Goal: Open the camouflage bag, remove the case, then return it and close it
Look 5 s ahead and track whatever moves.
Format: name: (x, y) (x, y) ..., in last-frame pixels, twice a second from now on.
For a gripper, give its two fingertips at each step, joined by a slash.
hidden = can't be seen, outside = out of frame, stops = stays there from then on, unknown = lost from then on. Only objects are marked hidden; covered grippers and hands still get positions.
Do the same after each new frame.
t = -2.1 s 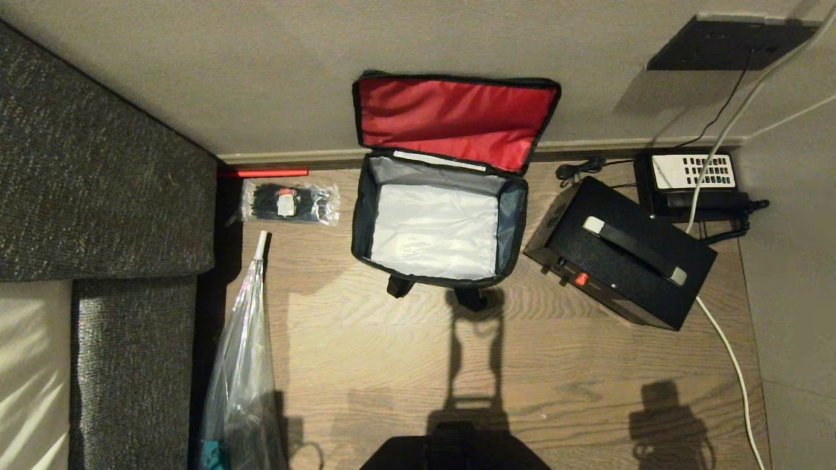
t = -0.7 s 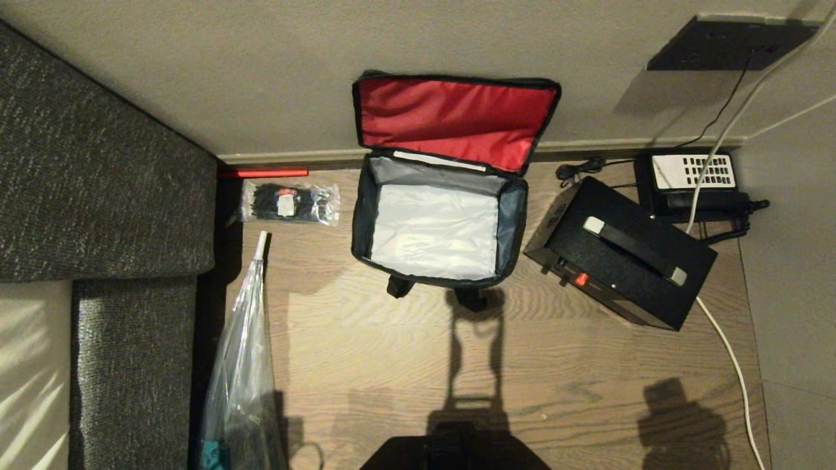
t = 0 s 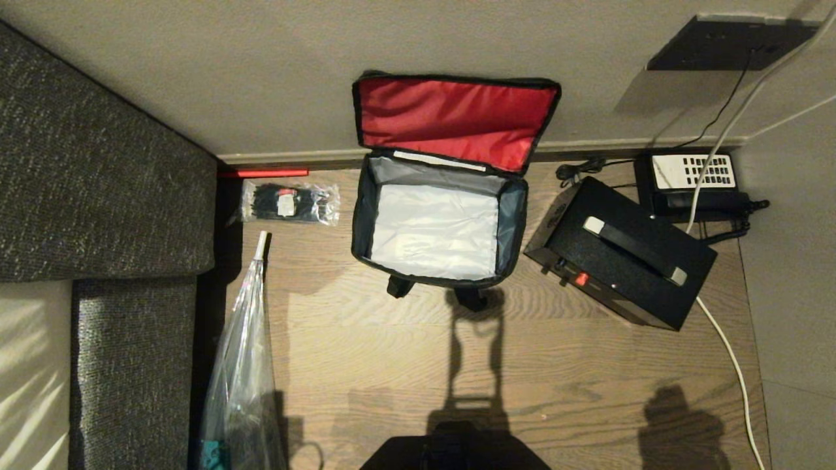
robot's right gripper: outside outside (729, 319)/(731, 319) (631, 293)/(635, 293) (612, 298)/(644, 281) (656, 288)/(706, 254) (651, 264)/(710, 231) (629, 258)/(688, 223) (621, 264)/(677, 228) (623, 261)/(678, 225) (629, 244)/(686, 211)

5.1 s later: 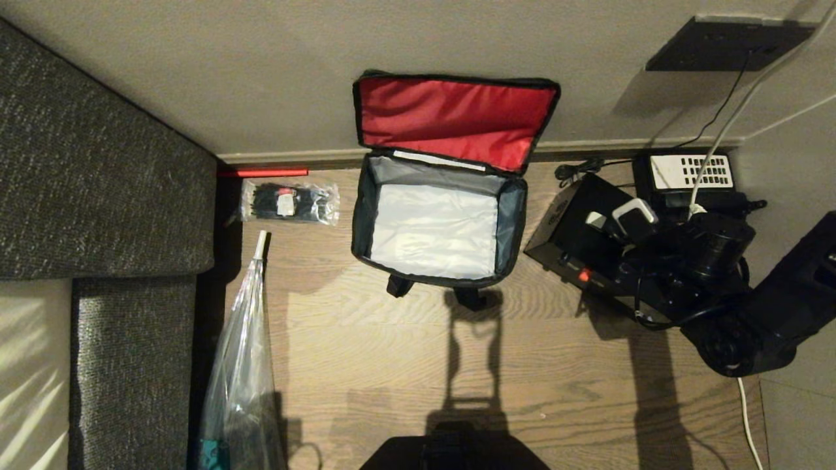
black case with handle: (620, 251) (622, 247) (622, 246) (623, 245) (623, 244) (623, 245) (623, 245) (632, 243) (644, 238) (653, 229) (650, 216)
robot's right gripper: (629, 242)/(686, 209) (629, 234)/(687, 202) (636, 230)/(676, 207) (651, 225)/(656, 222) (651, 226)/(656, 222) (656, 217)/(662, 213) (655, 222)/(661, 219) (680, 221)/(687, 217) (693, 203)/(700, 198) (698, 195)/(706, 189) (697, 178)/(705, 171)

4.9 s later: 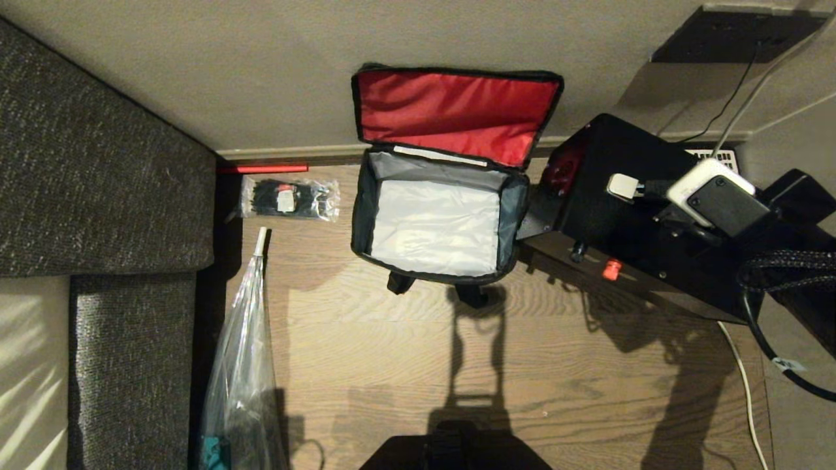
black case with handle: (658, 219) (628, 208) (599, 196) (565, 187) (514, 188) (469, 191) (434, 196) (419, 194) (434, 199) (438, 204) (446, 207)
robot's right gripper: (702, 183)/(710, 176) (676, 163)/(684, 155) (636, 150)/(644, 142) (589, 148)/(596, 140) (530, 156)/(537, 148) (480, 148)/(485, 140) (435, 159)/(440, 151) (417, 161)/(422, 153) (434, 166)/(438, 159) (437, 174)/(441, 167) (446, 181)/(450, 175)

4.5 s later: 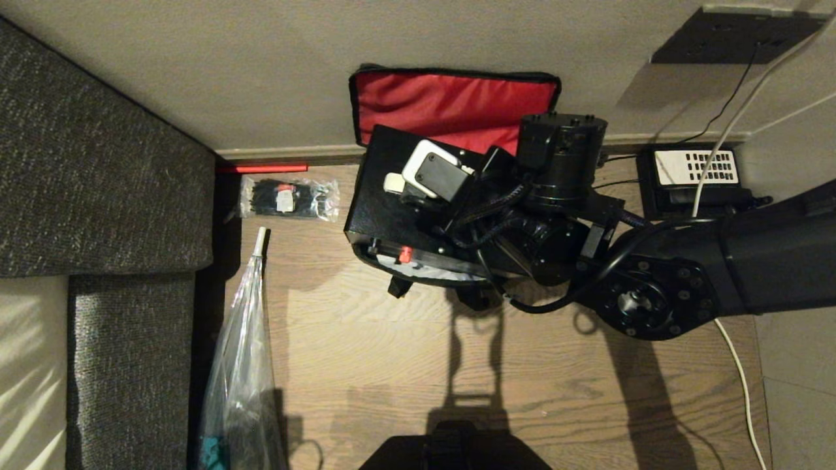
black case with handle: (438, 204) (446, 207) (454, 210) (461, 213) (464, 211) (466, 210) (469, 210) (474, 214) (479, 218) (483, 222) (482, 224)
camouflage bag with red lining: (444, 183) (452, 185) (460, 188) (468, 191) (470, 190) (471, 189) (472, 190) (474, 191) (477, 194) stops
robot's right gripper: (437, 174)/(440, 167) (445, 180)/(449, 173) (452, 188)/(456, 182) (463, 183)/(467, 177) (468, 180)/(472, 173) (467, 177)/(471, 170) (471, 181)/(475, 174) (475, 182)/(480, 174) (481, 183)/(485, 175) (484, 196)/(488, 189) (478, 200)/(482, 193)

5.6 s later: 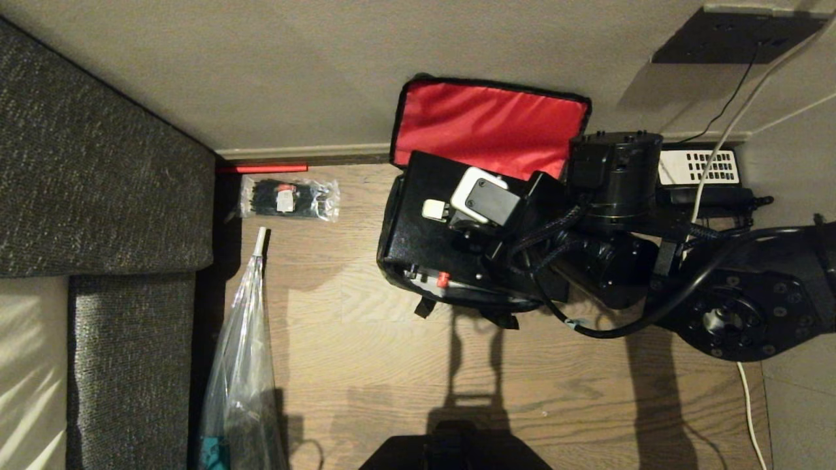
black case with handle: (478, 226) (489, 222) (500, 216) (504, 223) (500, 231) (492, 235) (489, 242) (492, 246) (489, 252) (484, 258) (479, 264)
camouflage bag with red lining: (479, 198) (484, 197) (489, 195) (492, 198) (493, 202) (489, 203) (490, 204) (495, 206) (494, 209) (490, 213) (486, 216)
robot's right gripper: (479, 203)/(482, 196) (489, 198)/(493, 190) (500, 188)/(505, 181) (504, 195)/(508, 188) (500, 211)/(504, 204) (492, 216)/(495, 210) (489, 227)/(492, 221) (490, 230)/(493, 224) (485, 237)/(488, 231) (472, 245)/(474, 239) (468, 266)/(479, 243)

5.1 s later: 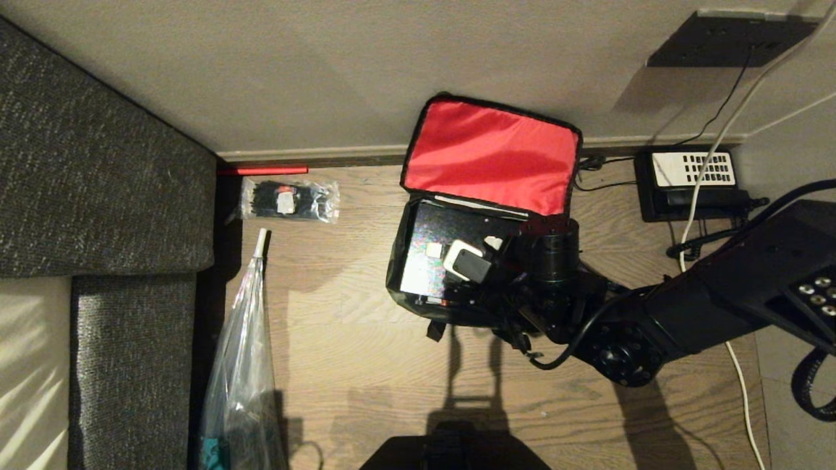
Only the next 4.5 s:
robot's right gripper: (469, 270)/(482, 243) (487, 301)/(507, 251) (590, 319)/(603, 296) (657, 323)/(658, 322) (604, 248)/(605, 248) (571, 204)/(590, 212) (556, 177)/(579, 202) (555, 163)/(580, 188) (561, 155)/(575, 177) (565, 168)/(566, 169)

